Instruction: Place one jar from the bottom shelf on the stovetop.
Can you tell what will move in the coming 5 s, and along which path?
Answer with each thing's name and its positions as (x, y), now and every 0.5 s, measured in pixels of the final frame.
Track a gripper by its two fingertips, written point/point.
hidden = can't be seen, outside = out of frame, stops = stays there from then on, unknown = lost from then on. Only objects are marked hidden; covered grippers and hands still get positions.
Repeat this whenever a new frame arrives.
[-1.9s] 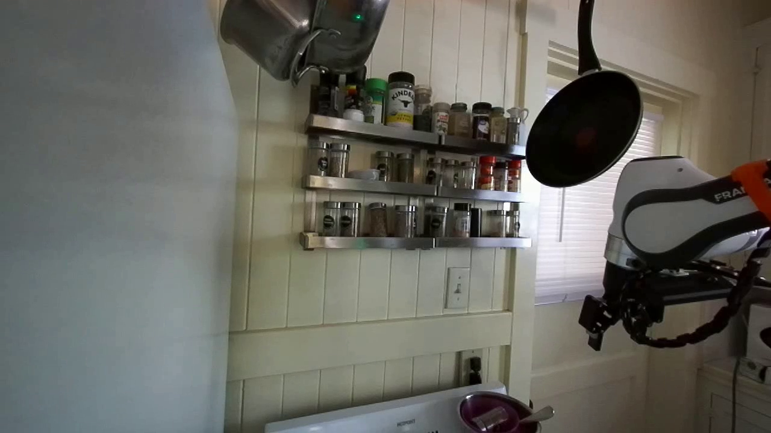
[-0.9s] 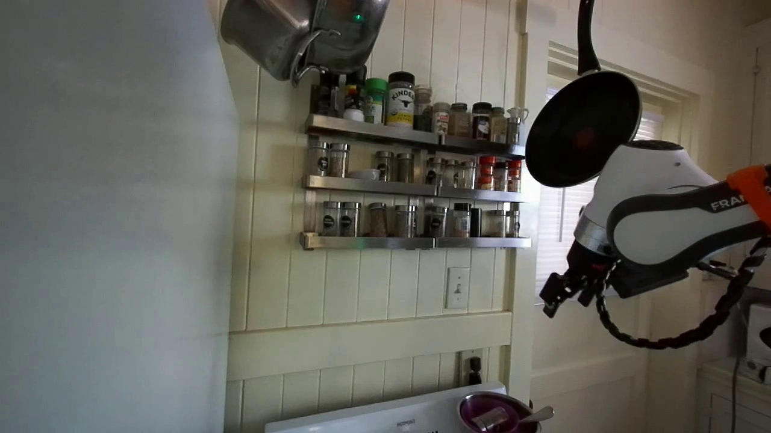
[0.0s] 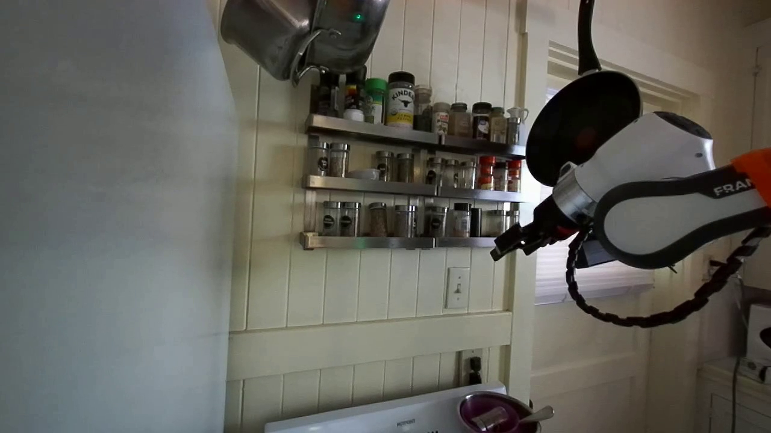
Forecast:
gripper: (523, 252)/(494, 258) (538, 218)/(506, 226) (533, 217)/(501, 226) (519, 210)/(488, 217) (511, 219)/(481, 222) (513, 212)/(483, 217) (500, 216)/(471, 221) (495, 218)/(467, 222) (489, 218)/(462, 222) (484, 222)/(458, 226) (478, 225)/(454, 229)

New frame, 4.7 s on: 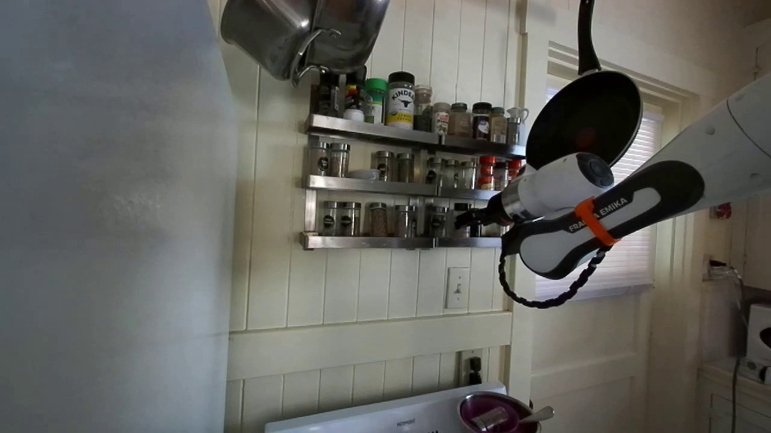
gripper: (481, 224)/(456, 228) (476, 226)/(454, 230) (469, 228)/(457, 230) (467, 228)/(456, 230) (465, 227)/(455, 230) (471, 226)/(453, 231) (477, 224)/(451, 230) (477, 224)/(452, 229) (470, 227)/(452, 231) (464, 228)/(452, 231) (458, 228)/(446, 231)

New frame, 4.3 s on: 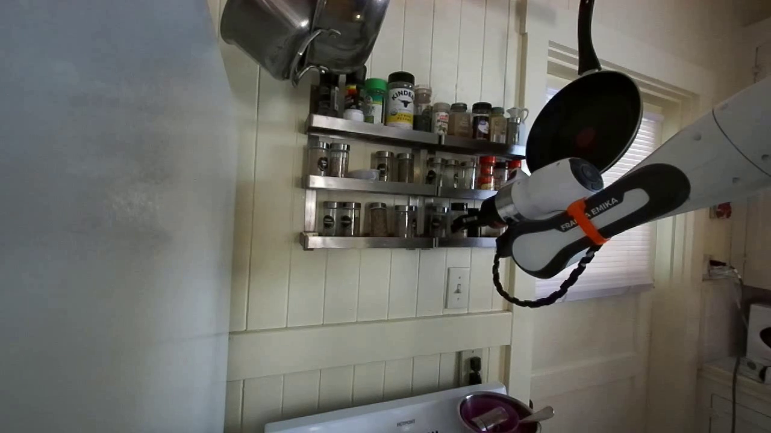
spice jar with black lid and white label: (458, 223) (460, 223) (462, 223) (464, 223) (468, 223) (470, 222) (472, 227) (473, 247) (469, 269) (466, 287) (465, 304)
gripper: (465, 228)/(452, 231) (460, 228)/(448, 231) (459, 228)/(447, 232) (468, 230)/(456, 235) (474, 230)/(462, 236) (473, 228)/(461, 235) (479, 230)/(466, 239) (481, 251)/(468, 260) (477, 278)/(463, 287) (475, 281)/(462, 291) (480, 288)/(466, 298)

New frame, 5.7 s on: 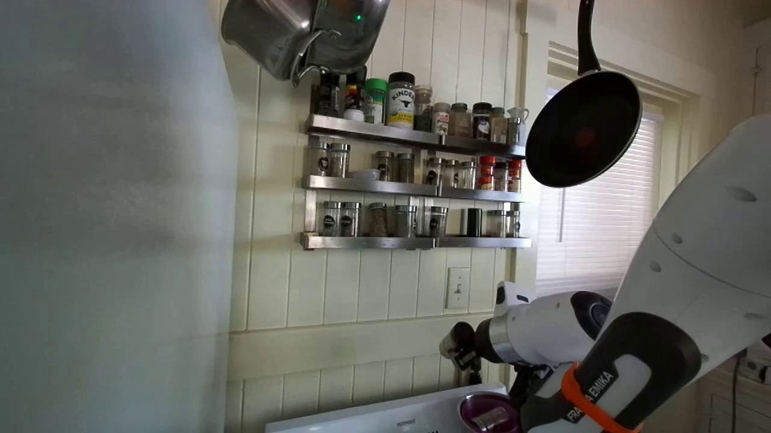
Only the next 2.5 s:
spice jar with black lid and white label: (457, 340) (436, 373) (423, 408) (425, 431) hidden hidden
gripper: (464, 345)/(451, 357) (445, 383)/(431, 394) (433, 421)/(419, 432) outside outside outside

